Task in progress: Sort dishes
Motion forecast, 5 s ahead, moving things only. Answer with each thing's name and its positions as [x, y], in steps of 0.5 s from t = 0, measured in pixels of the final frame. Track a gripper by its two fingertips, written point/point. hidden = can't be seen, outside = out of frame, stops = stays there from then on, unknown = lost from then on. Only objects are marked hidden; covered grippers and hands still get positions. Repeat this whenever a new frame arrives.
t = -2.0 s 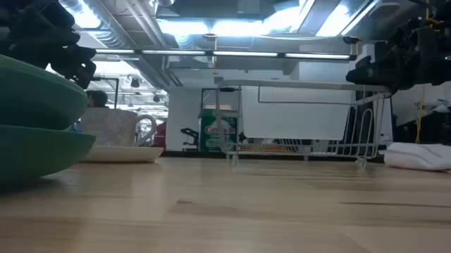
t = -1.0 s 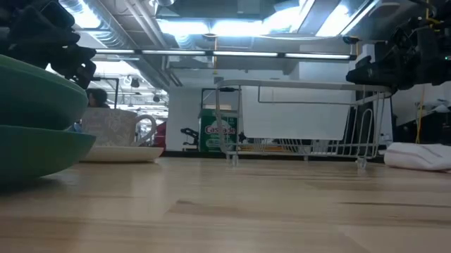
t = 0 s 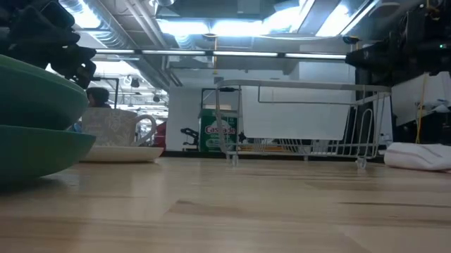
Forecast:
robot's right gripper: [345, 55]/[345, 59] [332, 18]/[330, 24] outside/[252, 10] [159, 5]/[164, 26] [125, 48]/[136, 67] [94, 81]/[109, 101] [88, 90]/[107, 112] [83, 86]/[103, 109] [77, 82]/[99, 107] [70, 86]/[92, 113] [66, 103]/[79, 117]

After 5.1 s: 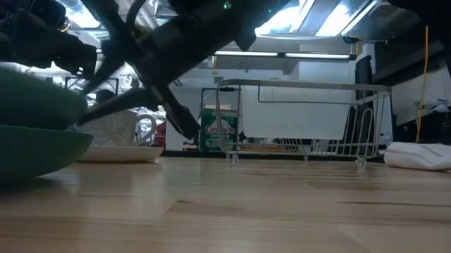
light green plate: [11, 91] [18, 91] [20, 84] [30, 64] [46, 39] [35, 58] [32, 86] [33, 84] [34, 82] [37, 76] [38, 75]
teal shallow bowl: [11, 104] [14, 110] [16, 105] [18, 88] [18, 65] [20, 83] [25, 103] [25, 103] [27, 102] [30, 100] [30, 99]
dark green shallow bowl: [11, 152] [14, 152] [15, 152] [15, 152] [15, 152] [15, 152] [20, 150] stops
robot's left gripper: [92, 53]/[77, 45] [94, 45]/[79, 37] outside outside outside outside outside outside outside outside outside
robot's right gripper: [75, 112]/[81, 118] [94, 124]/[97, 126] [98, 124]/[100, 126] [97, 116]/[99, 119] [99, 98]/[101, 101] [101, 119]/[103, 122] [113, 133]/[115, 135] stops

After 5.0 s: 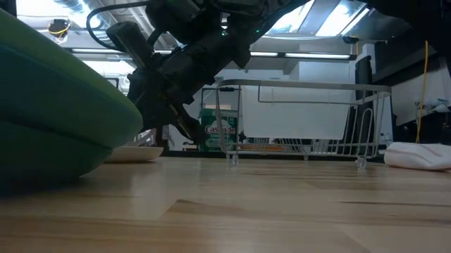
light green plate: [38, 75] [40, 71] [46, 62] [65, 41] [84, 20] [96, 2] [99, 1] [97, 2] stops
teal shallow bowl: [30, 99] [30, 98] [32, 97] [37, 98] [43, 100] stops
robot's right gripper: [111, 135]/[113, 137] [108, 133]/[116, 140] [110, 118]/[116, 125] [114, 81]/[120, 87] [132, 45]/[136, 50] outside outside outside outside outside outside

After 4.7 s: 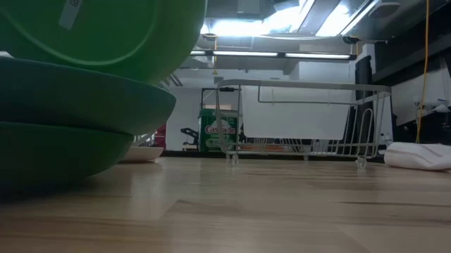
light green plate: [94, 4] [94, 4] [109, 1] [125, 10] [167, 21] [209, 33] [251, 44] [265, 48] [270, 70] [273, 89] [271, 93]
robot's right gripper: outside outside outside outside outside outside [269, 27]/[269, 27] [290, 15]/[289, 16] [285, 44]/[285, 45] [286, 52]/[286, 52] [279, 54]/[279, 54]

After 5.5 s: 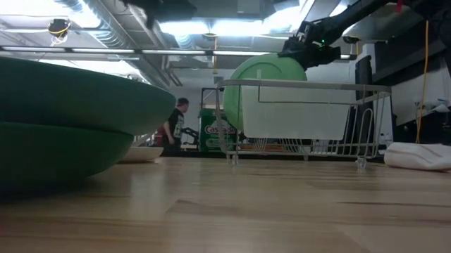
light green plate: [266, 95] [265, 94] [259, 92] [254, 89] [249, 86] [248, 86] [247, 86] [244, 86] [240, 86] stops
white wire dish rack: [302, 121] [302, 121] [297, 120] [291, 120] [285, 118] [284, 118] [283, 118] [280, 118] [275, 117] [274, 117] [261, 119]
robot's left gripper: [193, 18]/[196, 13] [210, 61]/[212, 56] [210, 64]/[210, 60] [208, 57]/[206, 52] [209, 63]/[206, 58] [205, 54]/[200, 48] [209, 58]/[205, 53] [206, 55]/[201, 49] [207, 49]/[201, 42] [205, 46]/[204, 45] [206, 47]/[206, 47]
robot's right gripper: [277, 55]/[277, 56] [277, 52]/[277, 52] [271, 46]/[271, 47] [269, 44]/[268, 44] [266, 40]/[265, 40] [265, 40]/[265, 40] [265, 40]/[265, 40] [264, 40]/[264, 40] [261, 44]/[261, 45] [262, 45]/[261, 47] [258, 48]/[254, 57]

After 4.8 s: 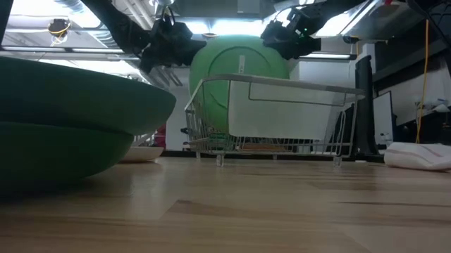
light green plate: [240, 86] [238, 83] [236, 76] [237, 73] [237, 72] [239, 73] [233, 78] [236, 73] [238, 68] [237, 72] [233, 84]
white wire dish rack: [273, 118] [244, 120] stops
robot's left gripper: [206, 47]/[205, 46] [207, 48]/[207, 47] [208, 48]/[208, 48] [205, 49]/[205, 49] [203, 48]/[203, 48] [204, 52]/[203, 52] [203, 53]/[203, 53] [203, 54]/[203, 54] [207, 51]/[207, 51] [205, 54]/[205, 54] [206, 56]/[206, 56]
robot's right gripper: [262, 44]/[258, 51] [255, 52]/[251, 60] [254, 50]/[252, 56] [258, 52]/[256, 58] [261, 51]/[259, 58] [261, 52]/[259, 58] [251, 64]/[251, 67] [256, 60]/[256, 62] [255, 54]/[254, 58] [254, 40]/[252, 46] [266, 20]/[263, 29]

